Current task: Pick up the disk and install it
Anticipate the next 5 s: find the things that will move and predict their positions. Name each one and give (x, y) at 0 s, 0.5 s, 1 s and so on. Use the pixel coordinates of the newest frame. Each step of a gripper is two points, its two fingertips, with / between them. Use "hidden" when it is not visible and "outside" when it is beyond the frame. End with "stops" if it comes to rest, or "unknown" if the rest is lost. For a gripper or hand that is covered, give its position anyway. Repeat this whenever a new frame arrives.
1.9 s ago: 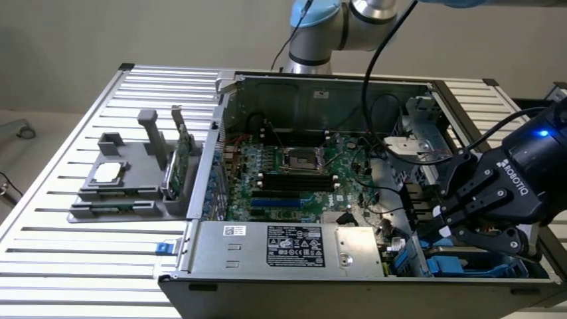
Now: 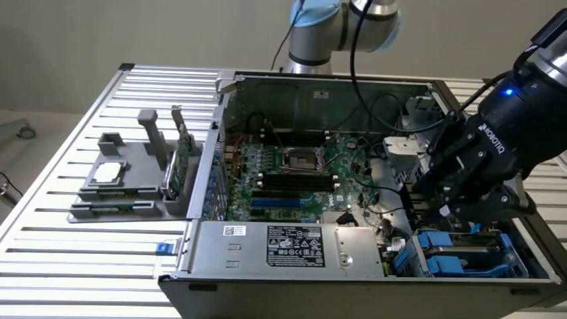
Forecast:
gripper: (429, 217)/(420, 191) (433, 208)/(424, 183) (438, 206)/(428, 181) (445, 209)/(435, 185) (449, 211)/(438, 187) (448, 212)/(438, 190) (444, 209)/(438, 198) (448, 209)/(442, 198) (451, 207)/(446, 197) stops

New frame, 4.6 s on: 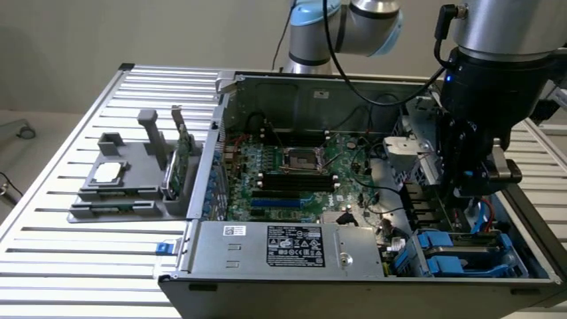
gripper: (453, 205)/(448, 195) (454, 205)/(449, 195) (456, 204)/(451, 195) (457, 202)/(455, 198) (457, 203)/(455, 199) (457, 205)/(455, 202) (456, 209)/(454, 205) (456, 212)/(454, 208) (455, 215)/(453, 211) stops

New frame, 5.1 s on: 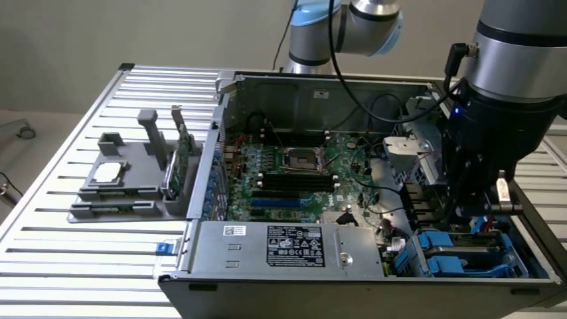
gripper: (455, 219)/(453, 215) (455, 220)/(453, 216) (457, 222)/(455, 218) (458, 224)/(456, 220) (459, 226)/(457, 222) (460, 228)/(458, 224) (461, 230)/(459, 226) (461, 231)/(460, 227) stops

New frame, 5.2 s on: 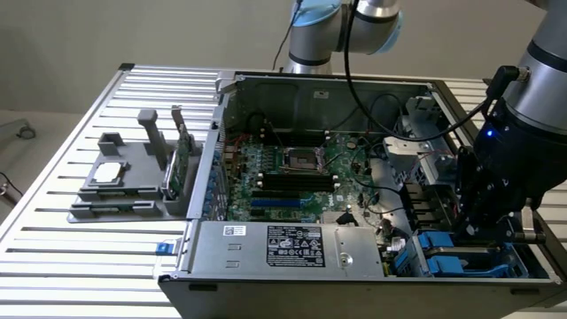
gripper: (463, 235)/(461, 231) (463, 237)/(462, 232) (464, 237)/(462, 232) (465, 239)/(460, 230) (467, 240)/(461, 226) (467, 240)/(460, 225) (458, 239)/(452, 225) (450, 238)/(444, 223) (446, 234)/(441, 220) (441, 225)/(441, 224) (439, 225)/(439, 224)

